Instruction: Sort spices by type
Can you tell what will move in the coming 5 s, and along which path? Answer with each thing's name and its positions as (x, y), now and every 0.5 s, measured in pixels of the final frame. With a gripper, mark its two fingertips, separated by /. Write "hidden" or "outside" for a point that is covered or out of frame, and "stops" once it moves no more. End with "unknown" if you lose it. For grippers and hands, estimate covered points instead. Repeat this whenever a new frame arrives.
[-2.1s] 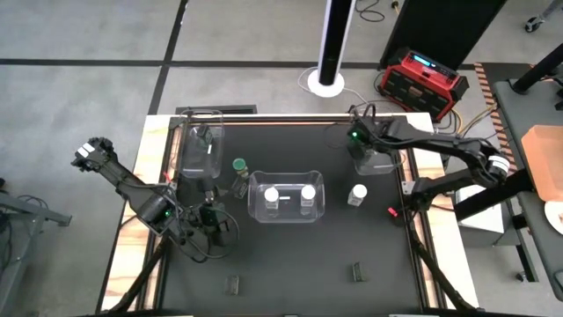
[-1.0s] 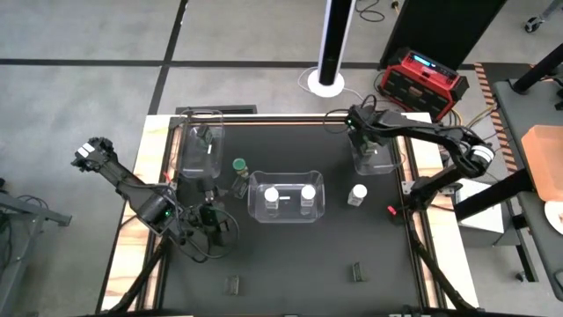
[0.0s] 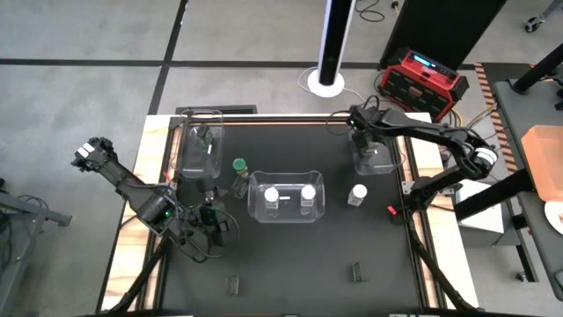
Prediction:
left gripper: (227, 193)/(230, 225) (227, 193)/(230, 225) (227, 193)/(230, 225) (227, 193)/(230, 225) (227, 193)/(231, 225) (228, 193)/(231, 225) (227, 197)/(230, 230) (227, 209)/(228, 240) (226, 220)/(225, 251) (220, 245)/(217, 269) (221, 240)/(218, 266)
right gripper: (362, 143)/(374, 141) (359, 147)/(378, 142) (357, 148)/(379, 144) (357, 149)/(379, 145) (357, 149)/(379, 145) (357, 147)/(379, 144) (354, 154)/(372, 155) (346, 173)/(357, 185) (339, 193)/(342, 215) (325, 213)/(327, 244) (318, 236)/(333, 266)

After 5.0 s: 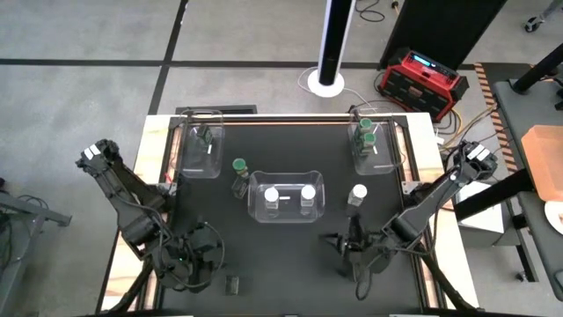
black-capped spice bottle: (358, 272) hidden hidden hidden hidden hidden (285, 225) (268, 217) (257, 216) (256, 214) (258, 229)
left gripper: (221, 240)/(218, 266) (228, 234)/(227, 259) (222, 222)/(223, 251) (220, 217)/(221, 248) (221, 217)/(222, 248) (225, 226)/(226, 256) (238, 227)/(238, 256) (245, 217)/(246, 243) (248, 212)/(249, 231) (249, 210)/(251, 224) (254, 222)/(254, 236)
right gripper: (318, 236)/(333, 266) (340, 247)/(341, 273) (347, 258)/(345, 281) (352, 263)/(349, 282) (355, 264)/(352, 279) (339, 255)/(334, 268) (300, 226)/(296, 238) (274, 212)/(272, 224) (263, 210)/(263, 222) (267, 203)/(266, 225) (278, 208)/(276, 236)

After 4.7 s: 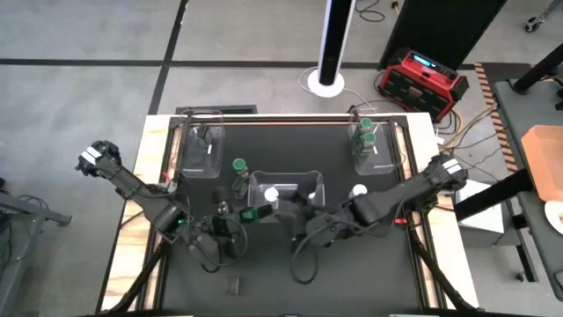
black-capped spice bottle: (256, 213) (260, 240) (264, 249) (268, 245) (270, 236) (273, 224) (276, 217) (276, 217) (276, 217) hidden hidden
left gripper: (250, 209)/(252, 222) (257, 231)/(256, 245) (263, 239)/(261, 253) (266, 237)/(265, 250) (263, 223)/(266, 243) (260, 208)/(266, 235) (264, 205)/(267, 230) (271, 209)/(271, 226) (264, 201)/(263, 214) (236, 176)/(236, 189) (213, 157)/(213, 169)
right gripper: (271, 197)/(268, 226) (282, 215)/(282, 242) (280, 225)/(280, 252) (275, 228)/(275, 254) (274, 225)/(274, 244) (277, 218)/(275, 231) (279, 210)/(277, 224) (279, 210)/(277, 224) (283, 208)/(280, 223) (292, 203)/(286, 221) (299, 199)/(291, 220)

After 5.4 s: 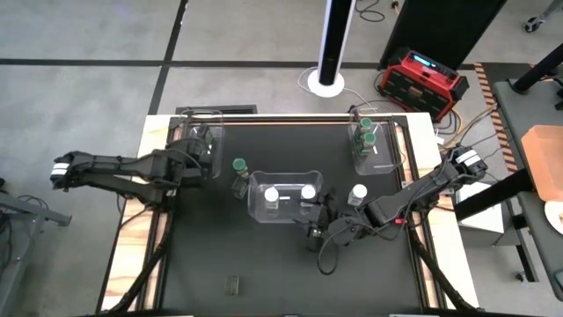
left gripper: (207, 157)/(208, 169) (203, 153)/(205, 166) (201, 153)/(203, 166) (199, 154)/(202, 166) (198, 154)/(201, 166) stops

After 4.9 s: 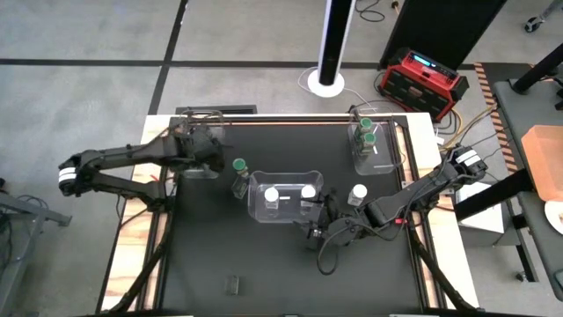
left gripper: (195, 151)/(208, 171) (192, 154)/(209, 172) (190, 156)/(209, 173) (189, 156)/(207, 172) (187, 156)/(206, 172) (188, 156)/(205, 172) (190, 155)/(207, 172) (202, 166)/(209, 189) (216, 196)/(218, 221) (222, 207)/(221, 232) (223, 214)/(222, 239)
right gripper: (300, 200)/(292, 220) (300, 200)/(292, 220) (300, 200)/(292, 220) (301, 200)/(293, 221) (301, 200)/(294, 221) (301, 200)/(294, 221) (301, 200)/(294, 221) (302, 200)/(295, 220) (326, 190)/(317, 218) (333, 194)/(326, 222) (342, 193)/(336, 219)

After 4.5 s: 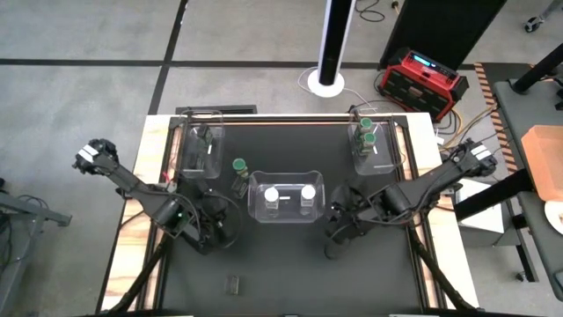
left gripper: (222, 207)/(221, 232) (223, 214)/(222, 239) (223, 222)/(223, 247) (239, 174)/(239, 200) (220, 161)/(238, 174) (223, 160)/(239, 175) (230, 158)/(243, 176) (234, 159)/(243, 174) (238, 159)/(244, 172) stops
right gripper: (333, 194)/(326, 222) (342, 193)/(336, 219) (351, 192)/(345, 217) (352, 188)/(346, 213) stops

